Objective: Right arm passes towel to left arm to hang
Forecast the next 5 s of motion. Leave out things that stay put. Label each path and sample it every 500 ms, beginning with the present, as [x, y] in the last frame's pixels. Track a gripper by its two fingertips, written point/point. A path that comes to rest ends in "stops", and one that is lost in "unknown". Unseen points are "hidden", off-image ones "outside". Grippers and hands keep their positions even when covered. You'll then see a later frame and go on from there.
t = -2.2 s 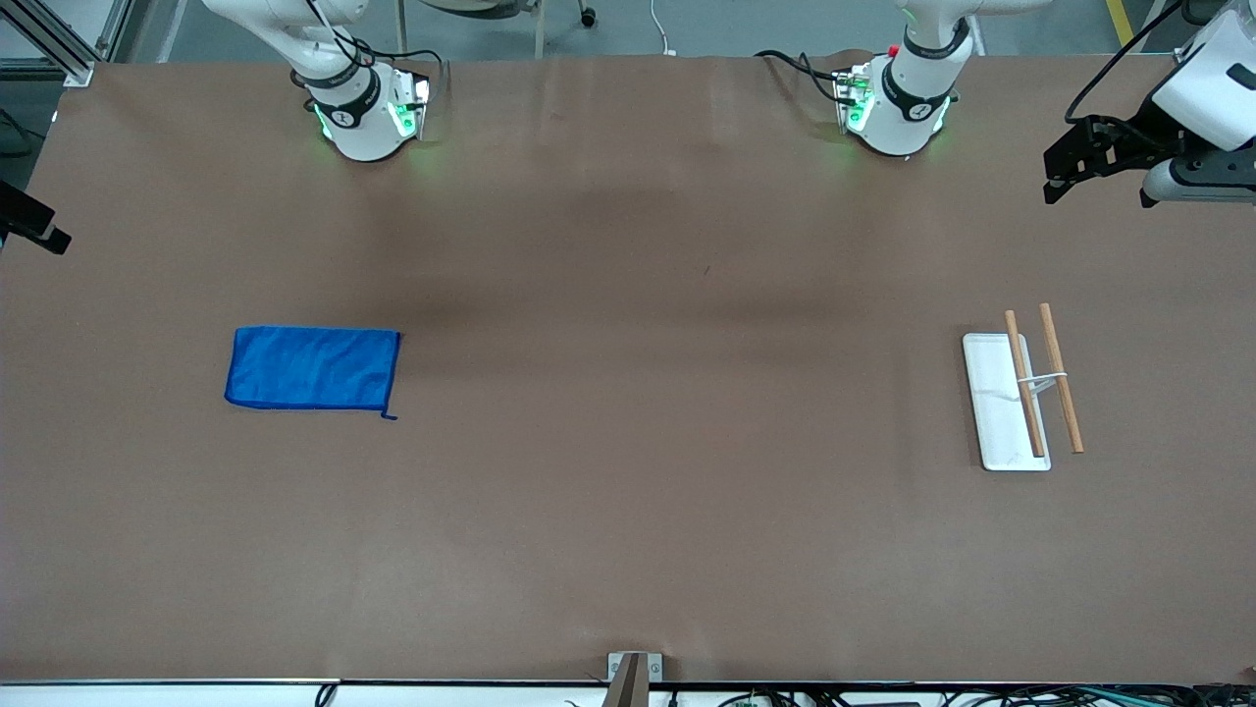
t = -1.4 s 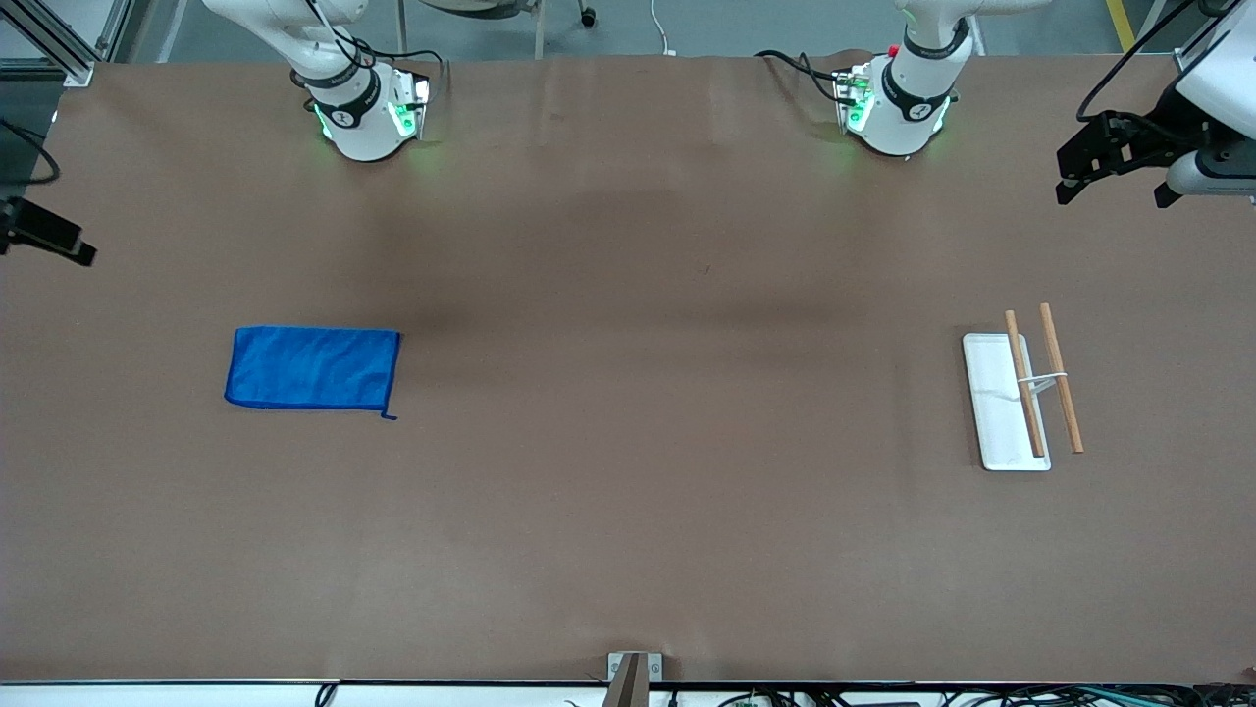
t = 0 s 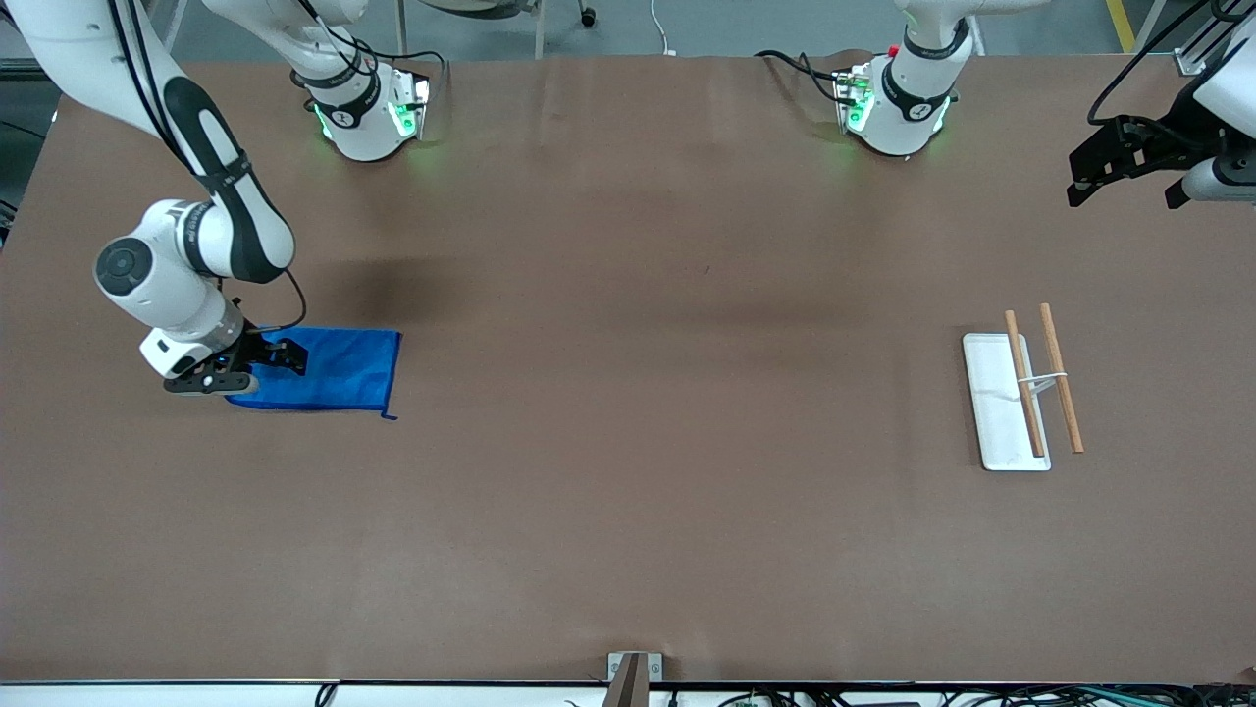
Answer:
blue towel: [314, 369] [316, 368] [319, 368] [298, 361] [343, 349] [482, 337] [620, 324] [678, 272] [722, 246] [736, 242] [750, 228]
robot's left gripper: [1074, 201]/[1163, 203] [1071, 196]/[1160, 198] [1071, 194]/[1160, 195] [1070, 192]/[1159, 194] [1055, 193]/[1138, 198] [1010, 251]/[1055, 269] [946, 322]/[942, 348] [911, 291]/[876, 315] [843, 295]/[799, 312] [799, 287]/[758, 299] [774, 273]/[737, 286]
robot's right gripper: [246, 371]/[296, 369] [261, 371]/[307, 369] [281, 370]/[301, 369] [278, 356]/[281, 356] [254, 347]/[258, 347] [421, 347]/[424, 347] [594, 312]/[597, 311] [672, 258]/[674, 257] [724, 230]/[726, 229] [730, 236]/[732, 235] [748, 216]/[750, 216]

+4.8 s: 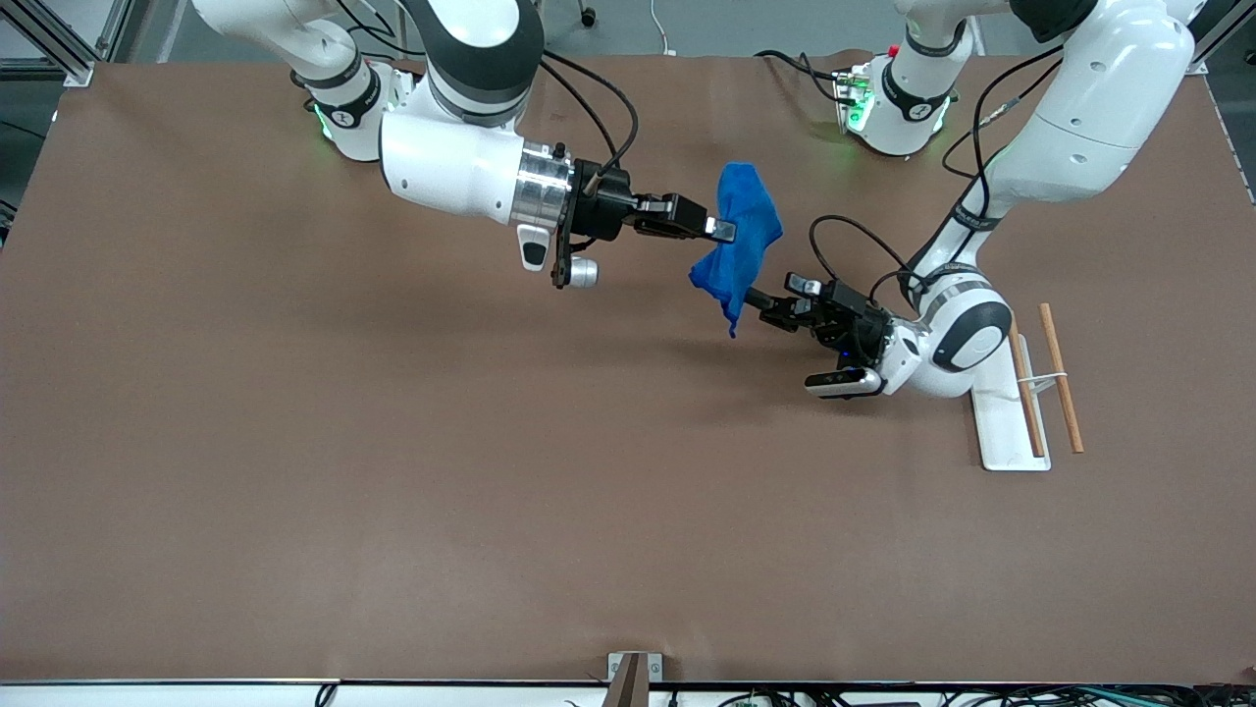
blue towel: [738, 242] [759, 220] [755, 229] [761, 238] [768, 247] [794, 263] [878, 301] [963, 338] [1027, 364] [1051, 371] [1067, 368]
robot's left gripper: [787, 280]/[748, 293] [762, 266]/[729, 278] [769, 249]/[735, 261] [786, 254]/[768, 260] [783, 254]/[776, 256] [838, 281]/[837, 281] [929, 308]/[928, 308] [1024, 330]/[1024, 330] [1077, 347]/[1077, 346] [1105, 343]/[1106, 342] [1143, 335]/[1144, 335]
robot's right gripper: [733, 233]/[734, 233] [753, 213]/[755, 212] [752, 220]/[754, 220] [752, 221]/[754, 220] [751, 223]/[753, 222] [741, 233]/[752, 230] [640, 304]/[672, 300] [501, 373]/[540, 372] [331, 396]/[380, 398] [184, 376]/[243, 385] [70, 301]/[135, 315]

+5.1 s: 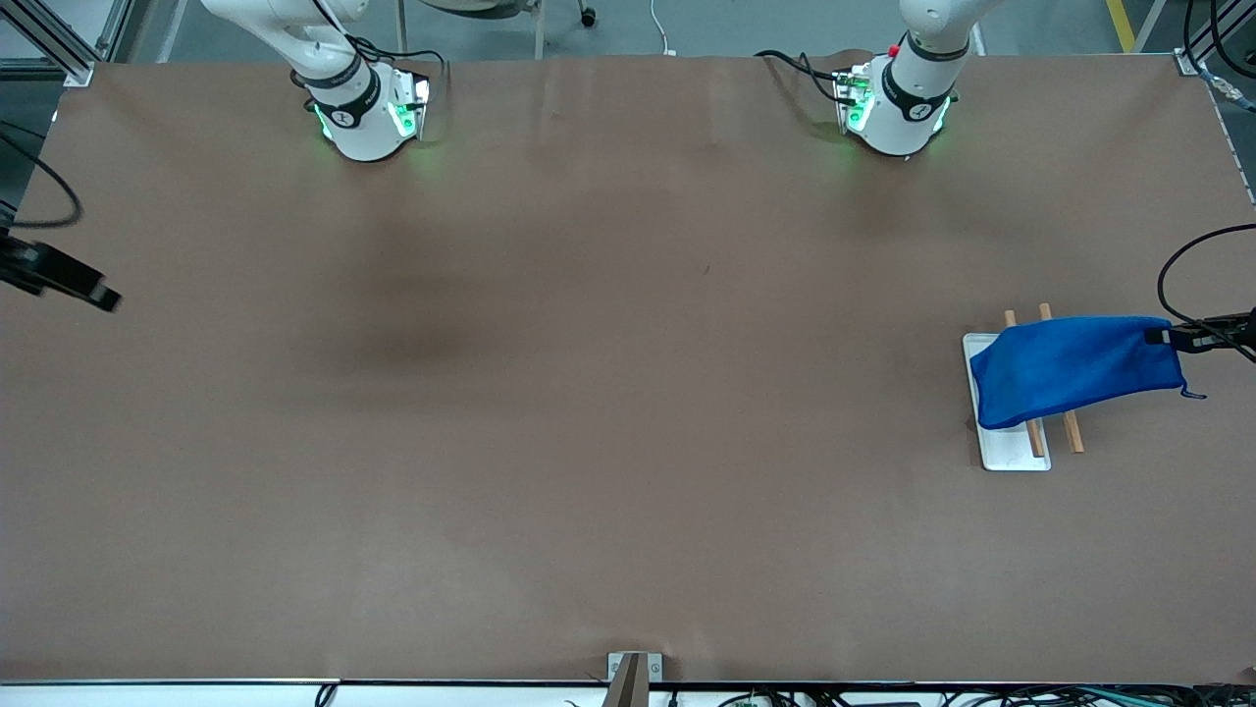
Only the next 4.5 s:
blue towel: [1070, 367] [1073, 369] [1028, 373] stops
robot's left gripper: [1147, 337]/[1148, 336] [1155, 356]/[1156, 356] [1151, 365]/[1166, 361] [1168, 375]/[1209, 361] [1149, 373]/[1200, 358] [1116, 342]/[1178, 332] [1106, 281]/[1184, 274] [1091, 208]/[1176, 208] [1074, 198]/[1160, 196] [1073, 213]/[1159, 212]
robot's right gripper: [49, 289]/[116, 304] outside/[32, 264] outside/[40, 270] outside/[52, 271] stops

